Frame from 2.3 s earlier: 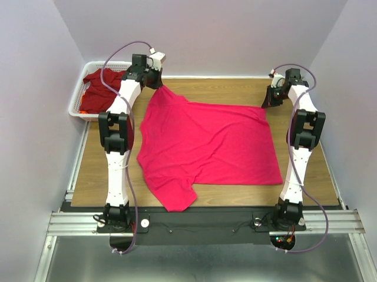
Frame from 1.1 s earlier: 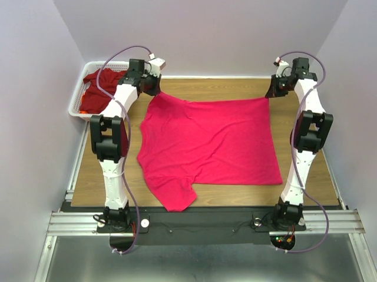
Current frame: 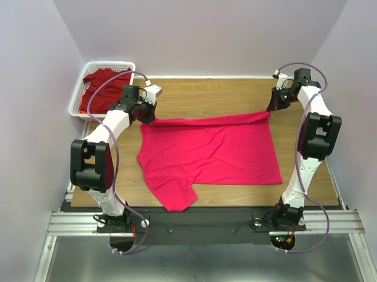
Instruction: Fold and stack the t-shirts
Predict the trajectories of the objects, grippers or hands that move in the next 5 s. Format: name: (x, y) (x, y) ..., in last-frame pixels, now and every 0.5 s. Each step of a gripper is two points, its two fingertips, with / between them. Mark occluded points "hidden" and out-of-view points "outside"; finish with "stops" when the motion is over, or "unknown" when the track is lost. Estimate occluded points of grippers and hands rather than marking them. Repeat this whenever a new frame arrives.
robot's left gripper: (155, 119)/(155, 119) (154, 131)/(154, 131) (154, 130)/(154, 130) (154, 134)/(155, 134) (157, 122)/(163, 126) (155, 125)/(161, 128) (151, 126)/(156, 129) (150, 125)/(156, 128) (152, 128)/(152, 128) (157, 128)/(157, 128) (168, 157)/(168, 157)
robot's right gripper: (268, 110)/(268, 110) (267, 124)/(267, 124) (270, 118)/(270, 118) (269, 127)/(270, 127) (268, 119)/(273, 117) (263, 128)/(266, 128) stops

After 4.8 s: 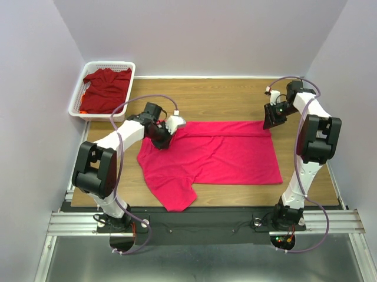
bright pink t-shirt: (204, 157) (204, 157) (204, 157) (204, 157) (204, 157) (204, 157) (205, 145) (207, 138) stops
robot's left gripper: (168, 147)/(168, 147) (164, 158)/(164, 159) (171, 138)/(173, 143) (180, 142)/(182, 145) (173, 135)/(176, 138) (154, 131)/(158, 133) (149, 122)/(152, 123) (151, 110)/(156, 112) (148, 126)/(153, 128) (146, 146)/(149, 147) (145, 136)/(152, 141)
robot's right gripper: (263, 129)/(267, 128) (264, 131)/(267, 131) (265, 134)/(268, 133) (266, 138)/(268, 137) (266, 131)/(269, 131) (261, 127)/(263, 126) (265, 118)/(267, 118) (261, 111)/(268, 110) (263, 128)/(268, 127) (265, 145)/(269, 144) (271, 141)/(279, 137)

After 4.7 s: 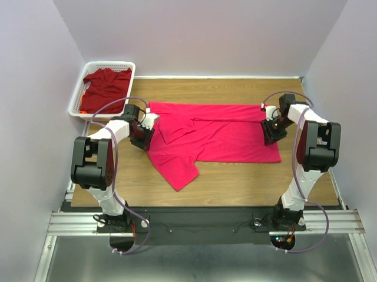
bright pink t-shirt: (207, 137) (207, 137) (207, 137) (207, 137) (206, 138) (205, 138) (205, 134) (206, 129) stops
robot's left gripper: (145, 147)/(149, 149) (153, 142)/(158, 149) (156, 150)/(161, 157) (157, 156)/(162, 164) (158, 163)/(158, 163) (155, 166)/(155, 166) (157, 147)/(157, 147) (157, 133)/(157, 133) (154, 129)/(155, 130) (139, 134)/(145, 139) (142, 145)/(148, 150)
robot's right gripper: (266, 145)/(271, 143) (273, 153)/(278, 149) (274, 166)/(278, 161) (278, 159)/(278, 159) (278, 159)/(278, 159) (284, 157)/(284, 157) (284, 139)/(284, 139) (279, 127)/(279, 127) (273, 123)/(275, 121) (280, 133)/(285, 131) (273, 137)/(278, 136)

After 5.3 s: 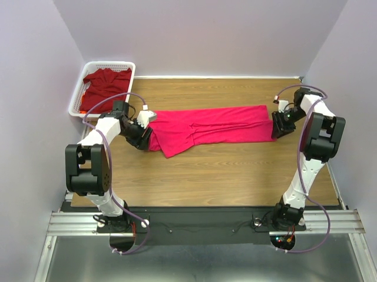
bright pink t-shirt: (206, 127) (206, 127) (206, 127) (205, 128) (205, 133) (204, 137) stops
robot's left gripper: (143, 143)/(149, 149) (146, 145)/(152, 150) (152, 149)/(153, 149) (148, 146)/(148, 146) (142, 158)/(142, 158) (138, 149)/(145, 156) (164, 163)/(167, 172) (169, 166)/(169, 166) (171, 133)/(171, 133) (168, 121)/(168, 121) (169, 118)/(169, 118)
robot's right gripper: (272, 138)/(277, 138) (271, 137)/(275, 137) (273, 136)/(273, 136) (275, 136)/(275, 136) (278, 143)/(278, 143) (277, 140)/(282, 139) (268, 135)/(272, 134) (267, 135)/(270, 135) (267, 137)/(270, 137) (268, 137)/(271, 137) (269, 141)/(271, 140)

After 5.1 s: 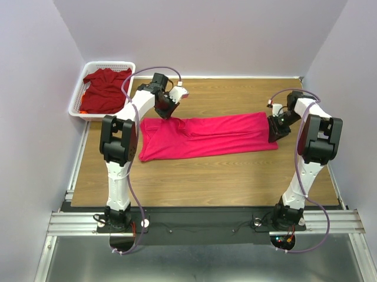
robot's left gripper: (168, 117)/(169, 118) (152, 122)/(156, 126) (153, 147)/(156, 149) (151, 129)/(155, 131) (158, 127)/(162, 128) (162, 113)/(168, 116) (178, 101)/(182, 106) (180, 106)/(184, 110) (181, 108)/(184, 112) (184, 110)/(184, 110) (182, 110)/(182, 110)
robot's right gripper: (269, 142)/(272, 141) (269, 140)/(271, 140) (263, 143)/(265, 142) (267, 163)/(269, 162) (259, 142)/(261, 142) (259, 138)/(262, 137) (256, 133)/(259, 132) stops

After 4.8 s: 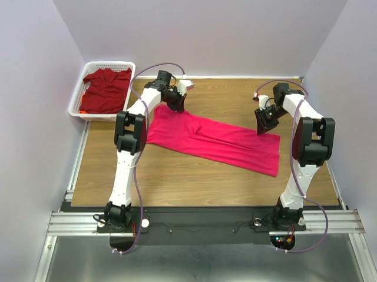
bright pink t-shirt: (211, 139) (212, 140) (212, 140) (212, 140) (213, 142) (211, 143) (210, 144) (200, 145) stops
robot's left gripper: (183, 111)/(183, 111) (178, 112)/(178, 112) (178, 131)/(178, 132) (177, 114)/(178, 116) (174, 127)/(175, 128) (170, 106)/(172, 107) (167, 124)/(167, 124) (170, 105)/(170, 105) (171, 105)/(172, 106) (172, 115)/(174, 115) (171, 117)/(172, 117)
robot's right gripper: (258, 134)/(260, 133) (258, 138)/(260, 137) (258, 138)/(260, 137) (258, 138)/(260, 137) (260, 147)/(262, 146) (250, 160)/(252, 159) (251, 158)/(252, 157) (223, 176)/(225, 175) (207, 140)/(208, 139) (199, 109)/(200, 109) (194, 104)/(196, 103)

